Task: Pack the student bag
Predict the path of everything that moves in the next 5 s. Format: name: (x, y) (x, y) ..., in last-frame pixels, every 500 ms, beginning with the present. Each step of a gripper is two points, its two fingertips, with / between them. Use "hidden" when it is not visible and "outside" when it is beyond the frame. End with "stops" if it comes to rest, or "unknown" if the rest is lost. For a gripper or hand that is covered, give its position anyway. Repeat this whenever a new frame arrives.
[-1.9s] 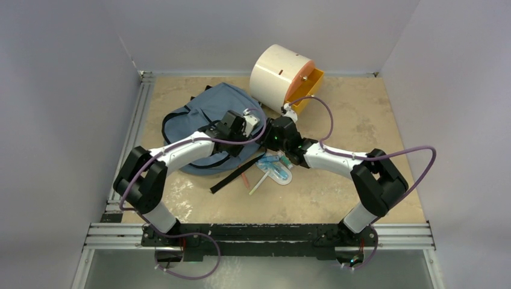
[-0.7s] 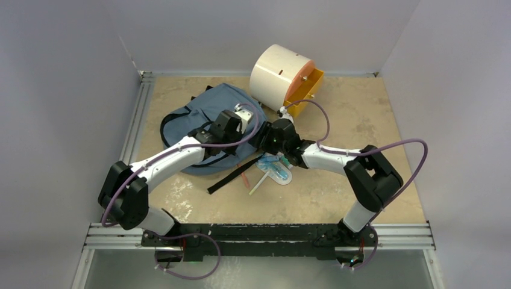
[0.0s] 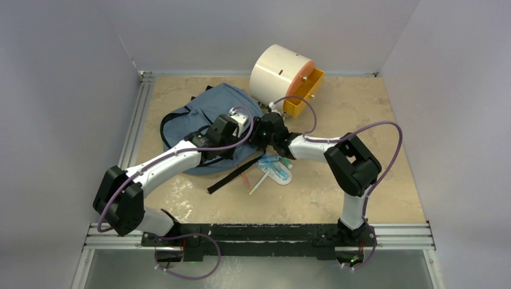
robot's left gripper: (231, 152)/(233, 152) (227, 153)/(228, 153) (219, 153)/(220, 154) (202, 152)/(203, 152) (200, 146)/(201, 146) (209, 134)/(210, 134) (207, 136)/(208, 137) (208, 139)/(209, 139) (210, 139)/(211, 140) stops
robot's right gripper: (240, 137)/(248, 141) (245, 140)/(245, 140) (249, 136)/(249, 136) (252, 132)/(252, 132) (254, 129)/(254, 129) (242, 132)/(245, 131) (221, 155)/(224, 147) (211, 154)/(213, 145) (197, 176)/(198, 167) (188, 157)/(189, 149) (185, 152)/(187, 142)

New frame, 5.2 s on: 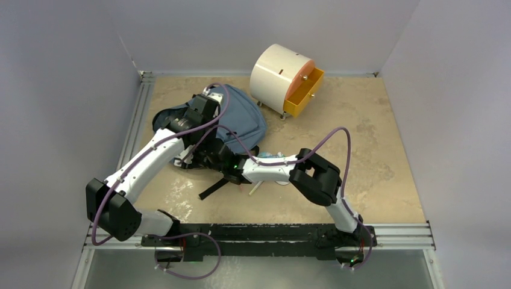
robot's left gripper: (212, 137)/(213, 138) (211, 137)/(212, 138) (211, 138)/(212, 138) (212, 140)/(213, 140) (212, 144)/(213, 144) (211, 145)/(212, 146) (212, 147)/(213, 147) (211, 149)/(212, 149) (197, 149)/(199, 149) (175, 144)/(176, 144) (186, 136)/(187, 136)
robot's right gripper: (183, 155)/(186, 143) (183, 159)/(183, 156) (182, 159)/(182, 159) (191, 165)/(191, 161) (215, 168)/(217, 158) (224, 152)/(226, 140) (218, 159)/(216, 148) (219, 154)/(219, 154) (220, 151)/(220, 151) (222, 150)/(222, 150) (224, 152)/(224, 144)

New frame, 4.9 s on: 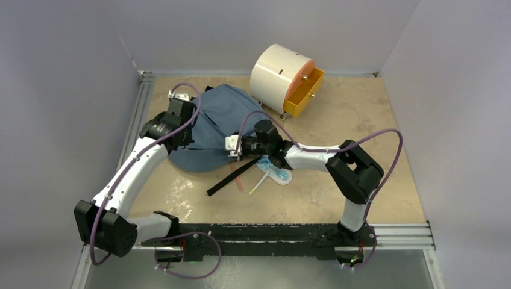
robot's left gripper: (182, 139)/(183, 139) (190, 139)/(191, 139) (190, 139)/(191, 139) (190, 141)/(191, 141) (190, 141)/(191, 141) (190, 142)/(191, 142) (179, 144)/(180, 144) (165, 138)/(166, 138) (158, 121)/(159, 120) (158, 106)/(159, 106) (169, 100)/(170, 100)
robot's right gripper: (225, 152)/(225, 146) (206, 159)/(205, 145) (198, 161)/(198, 151) (199, 158)/(199, 145) (198, 158)/(198, 148) (199, 155)/(199, 154) (200, 155)/(200, 155) (202, 157)/(202, 157) (203, 161)/(203, 161) (204, 168)/(204, 168) (200, 169)/(200, 169)

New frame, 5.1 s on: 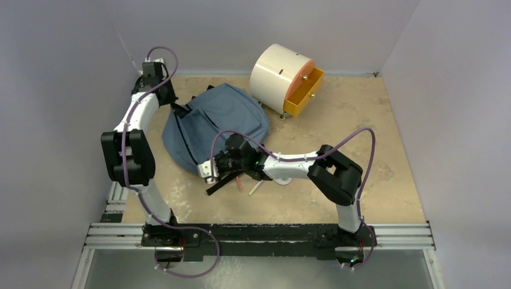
robot's left gripper: (172, 99)/(173, 99) (168, 96)/(169, 96) (173, 103)/(174, 103) (188, 112)/(189, 112) (185, 112)/(186, 112) (181, 105)/(182, 105) (183, 104)/(184, 104) (184, 104)/(185, 104) (185, 104)/(186, 103) (174, 101)/(188, 98) (168, 127)/(182, 123)
robot's right gripper: (200, 170)/(200, 170) (197, 174)/(196, 164) (193, 157)/(195, 144) (195, 142)/(201, 131) (189, 130)/(195, 121) (182, 121)/(188, 114) (178, 115)/(184, 109) (177, 112)/(181, 109) stops

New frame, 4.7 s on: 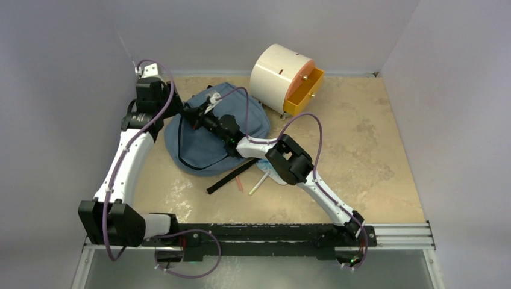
robot's left gripper: (167, 107)/(181, 103) (170, 133)/(183, 129) (171, 133)/(183, 129) (174, 121)/(177, 120) (174, 121)/(176, 121) (169, 128)/(171, 128) (168, 130)/(170, 129) (167, 132)/(168, 132) (165, 131)/(166, 131) stops
robot's right gripper: (180, 111)/(180, 111) (179, 111)/(179, 111) (178, 112)/(178, 112) (178, 113)/(178, 113) (177, 106)/(177, 106) (180, 103)/(180, 103) (186, 103)/(186, 103) (190, 108)/(190, 108) (191, 109)/(191, 109) (193, 109)/(194, 108) (212, 99)/(218, 97)

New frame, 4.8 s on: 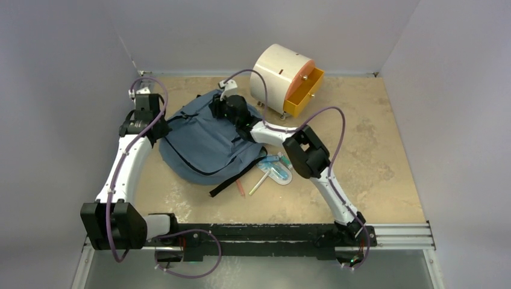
robot's left gripper: (161, 132)/(162, 131) (160, 123)/(161, 123) (158, 114)/(165, 110) (174, 107)/(187, 103) (202, 134)/(213, 133) (215, 123)/(226, 128) (221, 131)/(230, 139) (221, 137)/(229, 145) (218, 138)/(224, 145) (220, 140)/(221, 141) (221, 140)/(222, 141)
robot's right gripper: (209, 105)/(214, 103) (219, 98)/(229, 95) (234, 125)/(245, 123) (237, 137)/(248, 135) (234, 138)/(242, 135) (239, 147)/(251, 148) (243, 149)/(254, 154) (242, 148)/(252, 153) (241, 145)/(251, 150) (241, 144)/(250, 149) (244, 146)/(247, 147)

